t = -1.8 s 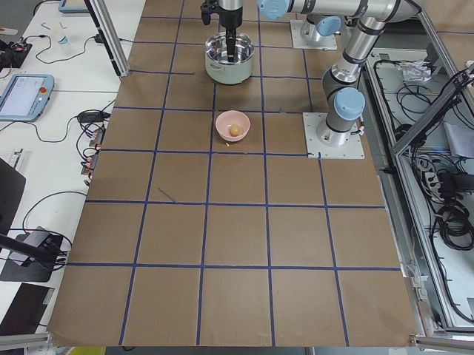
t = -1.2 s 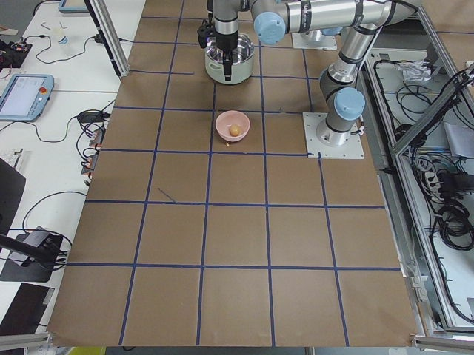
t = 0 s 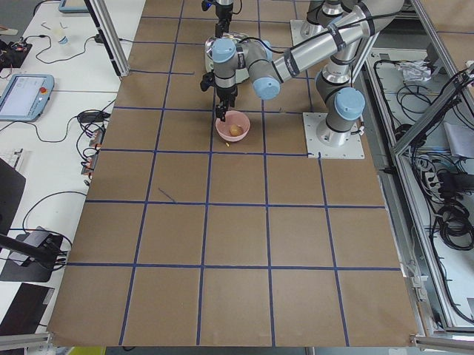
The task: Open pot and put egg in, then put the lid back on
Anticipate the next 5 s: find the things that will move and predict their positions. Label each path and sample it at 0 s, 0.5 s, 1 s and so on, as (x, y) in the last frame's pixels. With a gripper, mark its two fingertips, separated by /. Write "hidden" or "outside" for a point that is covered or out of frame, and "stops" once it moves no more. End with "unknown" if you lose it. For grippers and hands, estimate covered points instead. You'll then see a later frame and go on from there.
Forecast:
glass pot lid: (229, 47) (229, 47) (229, 47) (229, 46) (228, 46) (227, 41) (225, 34) (223, 27) (219, 16) (215, 5) (213, 1)
robot's left gripper: (224, 121)/(231, 107) (228, 127)/(239, 115) (228, 129)/(241, 119) (227, 126)/(240, 117) (224, 125)/(240, 119) (221, 127)/(238, 122) (221, 128)/(238, 123) (223, 129)/(239, 124) stops
robot's right gripper: (220, 45)/(226, 34) (223, 47)/(230, 36) (223, 47)/(230, 36) (224, 47)/(231, 37) (225, 48)/(230, 40) (225, 47)/(229, 41) (222, 40)/(226, 35) (218, 25)/(222, 20) (212, 11)/(215, 6) outside outside

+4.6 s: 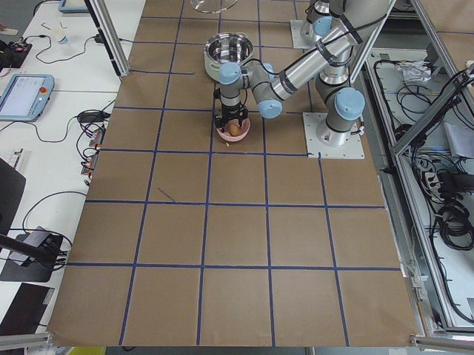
brown egg: (234, 130) (233, 130) (232, 130) (232, 129) (232, 128) (228, 114) (221, 92) (215, 70) (218, 57) (221, 45) (220, 48)
robot's left gripper: (224, 132)/(240, 126) (224, 132)/(239, 127) (227, 132)/(237, 128) (228, 132)/(237, 129) (228, 132)/(236, 129) (226, 128)/(234, 124) (217, 110)/(225, 105) (210, 80)/(216, 74) (213, 52)/(217, 46) (218, 48)/(221, 42) (217, 51)/(220, 45)

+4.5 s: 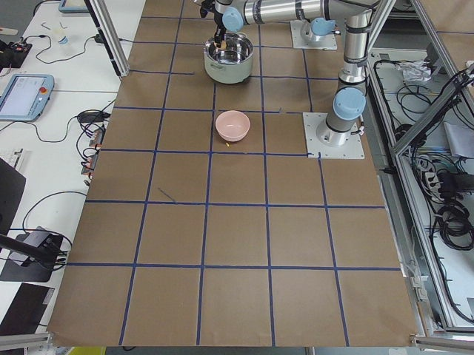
brown egg: (221, 45) (220, 48) (219, 51) (217, 53) (216, 55) stops
glass pot lid: (213, 0) (213, 0) (213, 0) (213, 0) (213, 0) (213, 1) (210, 14) (208, 26) (215, 32) (222, 37) (227, 42)
robot's left gripper: (218, 48)/(221, 42) (217, 51)/(220, 46) (214, 53)/(217, 48) (212, 53)/(216, 44) (209, 53)/(213, 42) (220, 58)/(221, 46) (227, 64)/(230, 50) (231, 61)/(234, 46) stops
robot's right gripper: outside outside outside outside outside outside (208, 7)/(210, 2) (206, 24)/(208, 19) (208, 35)/(211, 30) (217, 39)/(221, 33) (223, 40)/(226, 34)

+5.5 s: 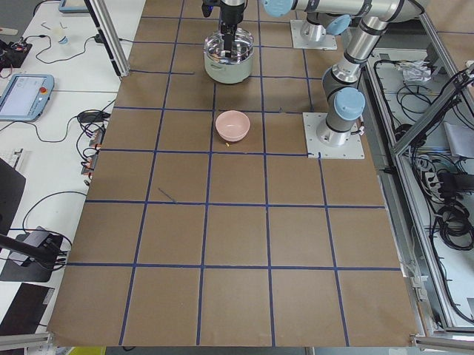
robot's right gripper: (224, 41)/(227, 35) (225, 41)/(228, 35) (225, 42)/(228, 36) (225, 42)/(228, 37) (224, 42)/(228, 36) (223, 41)/(227, 34) (217, 34)/(222, 26) (206, 6)/outside outside outside outside

